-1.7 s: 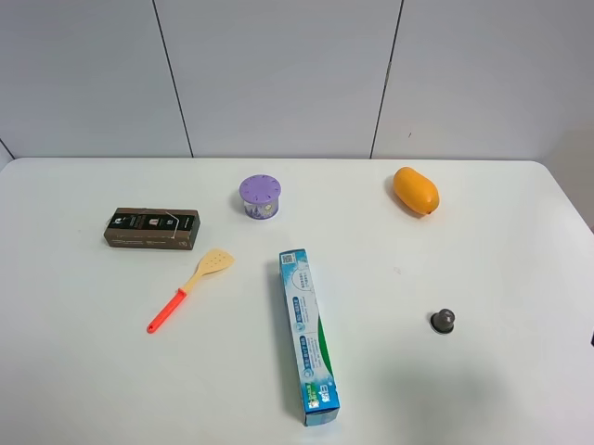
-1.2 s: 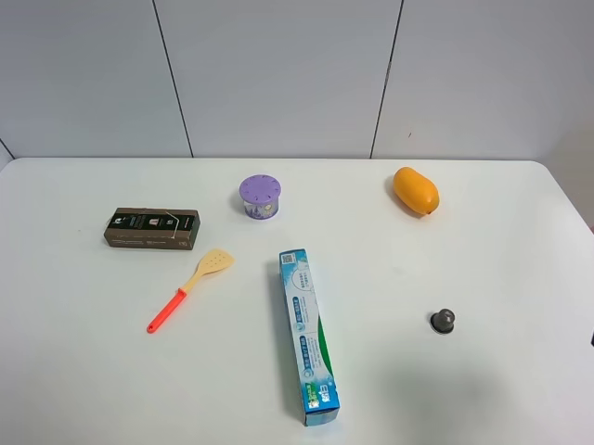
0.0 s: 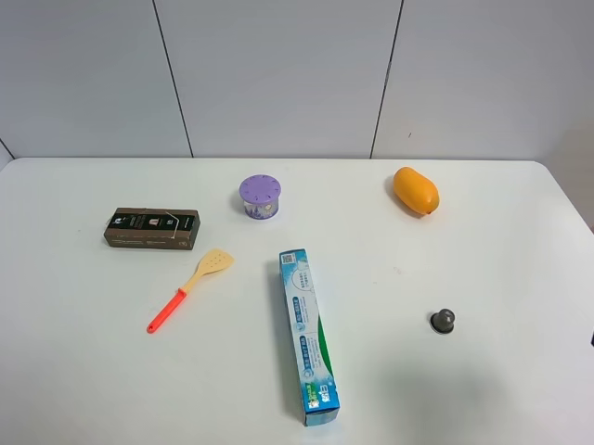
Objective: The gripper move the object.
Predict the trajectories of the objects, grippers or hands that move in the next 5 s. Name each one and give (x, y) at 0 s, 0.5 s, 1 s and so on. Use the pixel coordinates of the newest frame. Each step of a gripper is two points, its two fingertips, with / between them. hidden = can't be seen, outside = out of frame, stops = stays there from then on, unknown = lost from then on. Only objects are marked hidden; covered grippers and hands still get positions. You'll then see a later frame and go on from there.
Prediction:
black robot gripper: outside outside outside (24, 235)/(23, 219) (98, 206)/(99, 192) (191, 226)/(186, 212) (204, 242)/(192, 228) (213, 258)/(195, 243) (222, 274)/(197, 257) (215, 275)/(189, 257) (214, 279)/(185, 261)

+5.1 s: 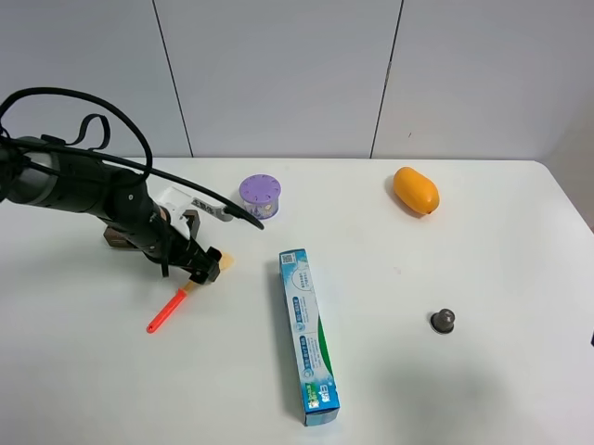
yellow toy spatula with red handle: (193, 286) (193, 286) (185, 280) (189, 256) (218, 219) (293, 181) (336, 175) (344, 193) (347, 209) (350, 226) (352, 234)
black robot gripper: (213, 280)/(185, 261) (212, 287)/(183, 268) (210, 285)/(195, 273) (216, 264)/(207, 256) (244, 230)/(234, 222) (323, 189)/(313, 182) (365, 186)/(355, 178) (372, 204)/(359, 193) (375, 218)/(358, 202) (378, 231)/(356, 211) (353, 209)/(324, 185)

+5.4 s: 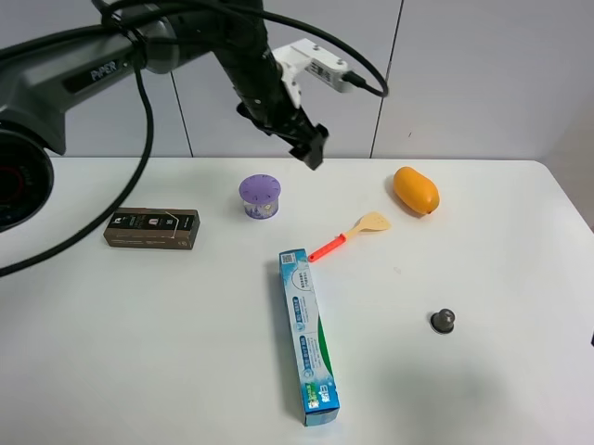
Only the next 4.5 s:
black robot gripper: (315, 169)/(278, 142) (183, 109)/(128, 88) (125, 150)/(63, 134) outside outside outside outside outside outside outside

